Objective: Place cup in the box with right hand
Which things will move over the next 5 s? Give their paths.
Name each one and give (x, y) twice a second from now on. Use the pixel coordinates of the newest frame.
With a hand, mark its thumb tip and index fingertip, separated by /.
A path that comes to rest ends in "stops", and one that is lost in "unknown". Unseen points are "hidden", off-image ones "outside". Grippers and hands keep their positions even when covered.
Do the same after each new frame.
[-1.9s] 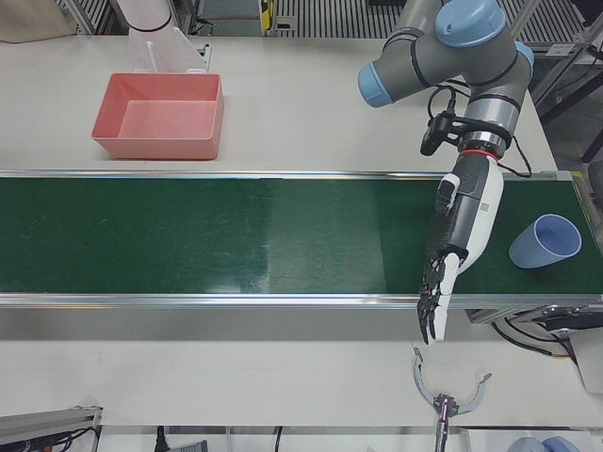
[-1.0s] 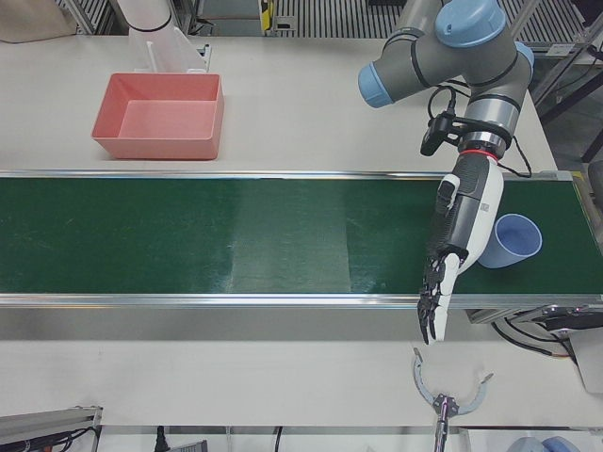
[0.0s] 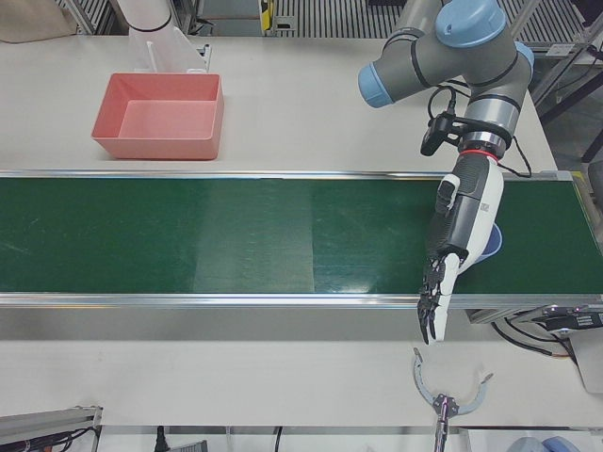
blue plastic cup: (470, 240) (451, 240) (431, 240) (412, 240) (393, 240) (374, 239) (354, 239) (332, 239) (310, 239) (290, 239) (269, 239)

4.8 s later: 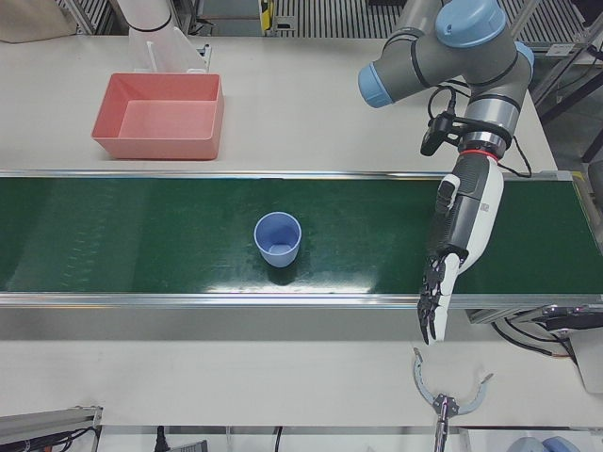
blue plastic cup: (278, 239) (257, 239) (236, 239) (216, 239) (195, 238) (175, 238) (154, 238) (133, 238) (112, 238) (91, 238) (71, 238)

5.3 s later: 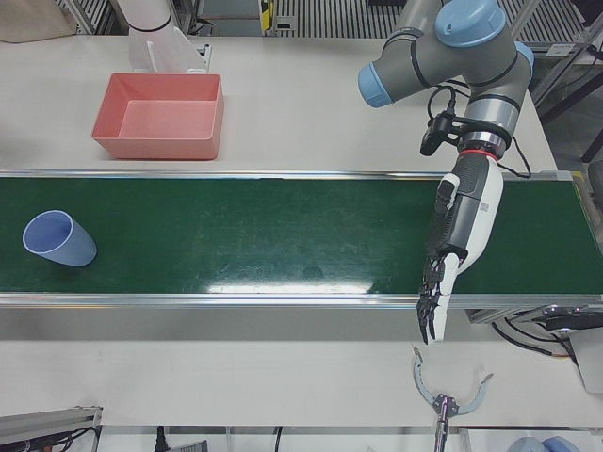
blue plastic cup: (59, 238) (40, 238) (21, 238) (4, 238) hidden hidden hidden hidden hidden hidden hidden

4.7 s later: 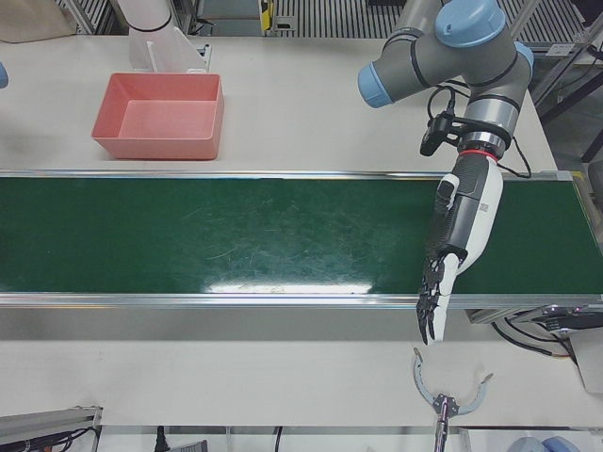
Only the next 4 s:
blue plastic cup: hidden hidden hidden hidden (132, 82) (192, 106) (198, 106) (203, 106) (207, 106)
left robot hand: outside outside outside outside (119, 56)/(134, 91) (127, 57)/(148, 100) outside outside outside

